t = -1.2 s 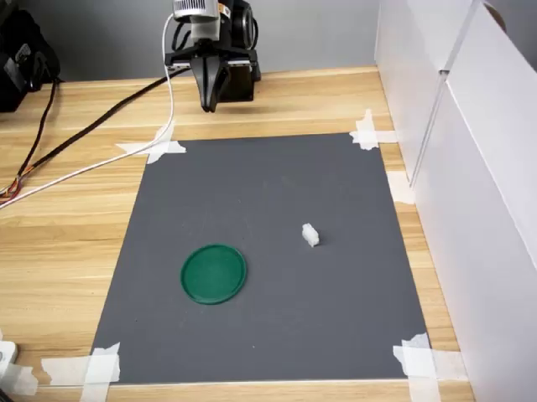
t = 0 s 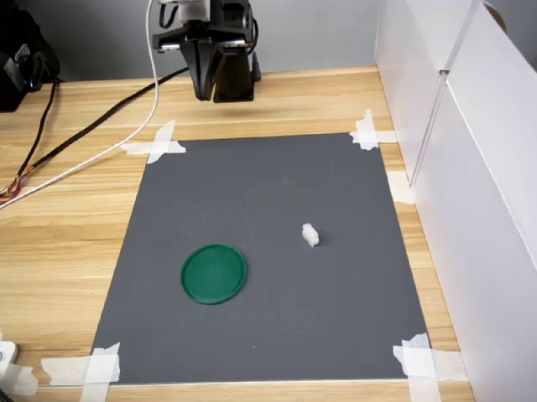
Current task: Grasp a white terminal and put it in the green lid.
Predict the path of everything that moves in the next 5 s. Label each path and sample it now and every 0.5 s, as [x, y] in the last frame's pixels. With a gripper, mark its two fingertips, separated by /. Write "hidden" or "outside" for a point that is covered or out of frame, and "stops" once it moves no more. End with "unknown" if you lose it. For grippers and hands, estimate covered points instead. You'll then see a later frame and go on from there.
white terminal: [310, 234] [310, 234] [310, 234] [310, 234] [310, 234] [310, 234] [310, 234] [310, 234] [310, 234] [309, 229] [270, 223]
gripper: [206, 100]/[206, 100] [198, 123]/[198, 123] [219, 151]/[219, 151] [268, 155]/[264, 158] [304, 157]/[267, 186] [318, 165]/[281, 200] [320, 188]/[288, 223] [321, 203]/[294, 241] [321, 215]/[297, 250] [310, 230]/[307, 235] [267, 218]/[261, 223]

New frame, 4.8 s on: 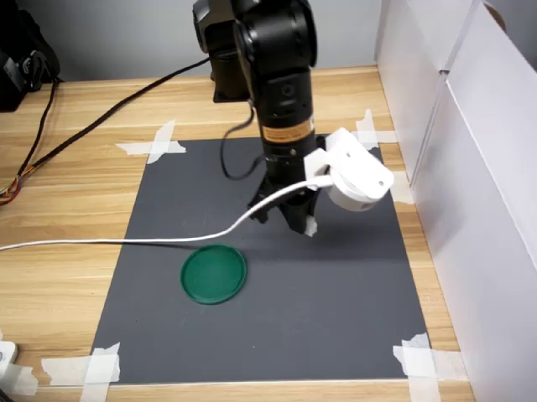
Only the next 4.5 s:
white terminal: [308, 224] [214, 222] [201, 243] [201, 250] [201, 258] [201, 262] stops
gripper: [304, 221]/[299, 226] [217, 219]/[210, 223] [205, 237]/[198, 242] [207, 252]/[197, 258] [228, 240]/[188, 264] [207, 195]/[194, 199] [183, 109]/[182, 109] [189, 44]/[189, 44] [212, 84]/[212, 84] [220, 102]/[220, 102]

